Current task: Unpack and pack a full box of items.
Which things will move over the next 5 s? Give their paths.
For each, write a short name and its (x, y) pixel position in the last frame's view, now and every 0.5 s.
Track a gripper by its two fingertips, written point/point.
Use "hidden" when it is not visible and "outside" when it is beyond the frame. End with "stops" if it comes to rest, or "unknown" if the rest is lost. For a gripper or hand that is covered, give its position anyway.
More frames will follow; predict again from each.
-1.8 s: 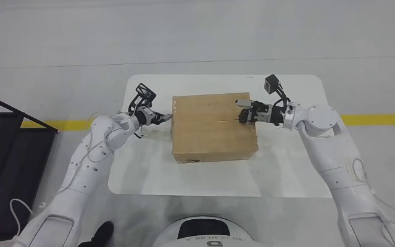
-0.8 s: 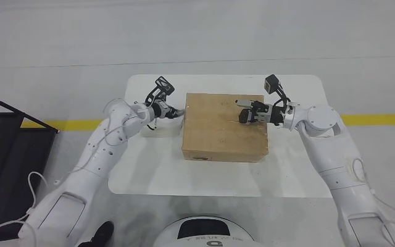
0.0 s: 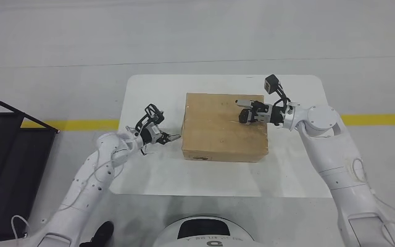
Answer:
clear packing tape strip: (170, 132) (172, 131) (173, 126) (173, 125) (172, 124) (173, 124) (175, 126) (176, 128) (179, 119) (181, 108) (184, 97)
robot's left gripper: (162, 113)/(180, 138) (164, 108)/(185, 132) (164, 103)/(186, 127) (161, 100)/(185, 125) (159, 94)/(183, 121) (162, 88)/(186, 119) (160, 109)/(182, 135) (167, 112)/(190, 134) (157, 103)/(185, 119) (139, 91)/(174, 105) (160, 66)/(197, 94)

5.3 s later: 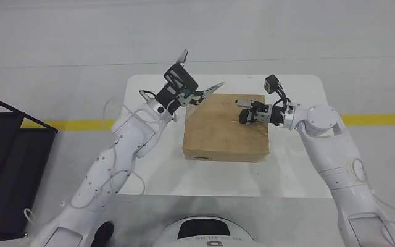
clear packing tape strip: (202, 95) (226, 108) (227, 130) stops
robot's left gripper: (183, 51)/(217, 89) (198, 35)/(229, 81) (158, 42)/(194, 77) (141, 87)/(171, 109) (163, 92)/(188, 116) (175, 94)/(197, 121) (177, 94)/(198, 120) stops
robot's right gripper: (237, 101)/(240, 116) (237, 101)/(240, 116) (237, 101)/(240, 116) (237, 101)/(240, 116) (237, 101)/(240, 116) (237, 101)/(240, 116) (243, 95)/(242, 111) (266, 91)/(258, 104) (281, 117)/(279, 123) (270, 138)/(277, 141) (267, 145)/(271, 146)

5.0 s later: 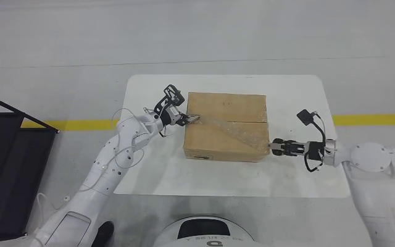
clear packing tape strip: (228, 130) (231, 126) (233, 122) (231, 122) stops
robot's right gripper: (267, 145)/(271, 146) (271, 136)/(271, 136) (278, 121)/(278, 121) (278, 117)/(278, 117) (284, 106)/(289, 114) (284, 100)/(287, 113) (218, 106)/(224, 117) (201, 114)/(202, 115) (203, 118)/(204, 118) (221, 119)/(221, 119) (241, 116)/(241, 117)

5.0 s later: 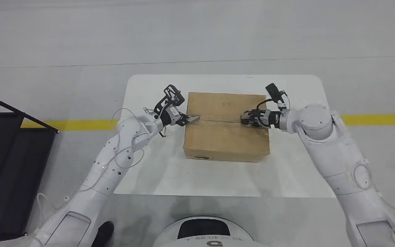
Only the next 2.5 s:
robot's left gripper: (178, 93)/(199, 119) (178, 93)/(199, 119) (178, 93)/(199, 119) (147, 80)/(175, 103) (132, 79)/(162, 99) (132, 79)/(162, 99)
robot's right gripper: (241, 116)/(241, 117) (256, 118)/(256, 118) (279, 109)/(279, 111) (296, 83)/(291, 94) (304, 75)/(294, 100) (304, 75)/(294, 100)

